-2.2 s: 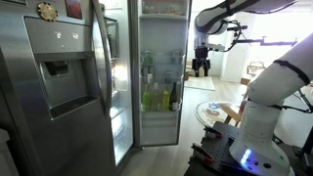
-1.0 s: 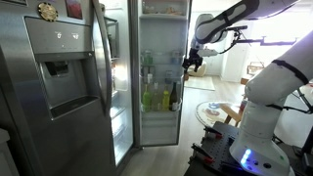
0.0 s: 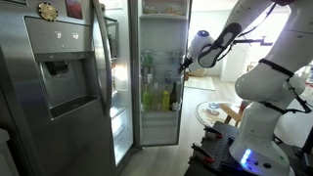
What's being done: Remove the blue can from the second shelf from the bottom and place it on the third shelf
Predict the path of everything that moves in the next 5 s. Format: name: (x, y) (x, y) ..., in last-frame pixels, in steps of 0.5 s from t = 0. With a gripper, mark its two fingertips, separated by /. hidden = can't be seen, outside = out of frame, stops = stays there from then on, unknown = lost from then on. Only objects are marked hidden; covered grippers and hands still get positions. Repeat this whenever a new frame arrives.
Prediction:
gripper: (189, 71)/(179, 73) (185, 68)/(175, 69) (181, 69)/(171, 70) (181, 70)/(171, 70) (179, 66)/(169, 66) (177, 78)/(167, 78) (176, 80)/(167, 80) (174, 79)/(165, 79) (174, 77)/(165, 77) (174, 75)/(165, 75) (175, 73)/(166, 74)

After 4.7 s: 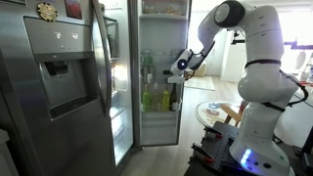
gripper: (174, 74)/(165, 75) (175, 73)/(166, 73) (175, 73)/(166, 73) (172, 74)/(166, 74) (172, 74)/(165, 74) (171, 73)/(164, 73) (168, 74)/(161, 73) (168, 73)/(161, 73) (169, 70)/(162, 69) (174, 70)/(167, 70) (174, 71)/(167, 70)

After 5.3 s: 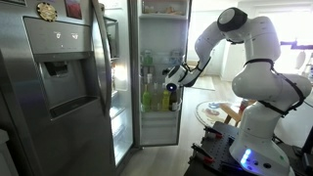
blue can: hidden (161, 66) (163, 68) (166, 72) (167, 71) (167, 67) (167, 61) (167, 55) (169, 48) (169, 42) (169, 41)
gripper: (174, 71)/(167, 71) (168, 67)/(161, 66) (167, 69)/(160, 68) (173, 71)/(166, 70) (173, 69)/(166, 68) (172, 65)/(165, 65) (172, 59)/(165, 59) (174, 54)/(166, 53) (175, 46)/(167, 46) (176, 40)/(168, 39) (177, 36)/(169, 36)

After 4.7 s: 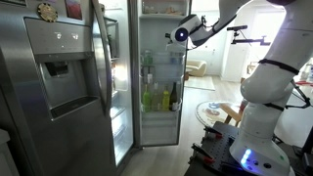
blue can: (169, 41) (169, 41) (167, 45) (165, 49) (163, 53) (162, 56) stops
gripper: (177, 37)/(169, 37) (176, 37)/(168, 37) (174, 39)/(167, 39) (171, 43)/(163, 42) (168, 49)/(161, 49) (167, 53)/(160, 53) (167, 53)/(160, 52) (168, 51)/(159, 51) (168, 50)/(159, 49) (170, 45)/(160, 44) (171, 41)/(160, 42)

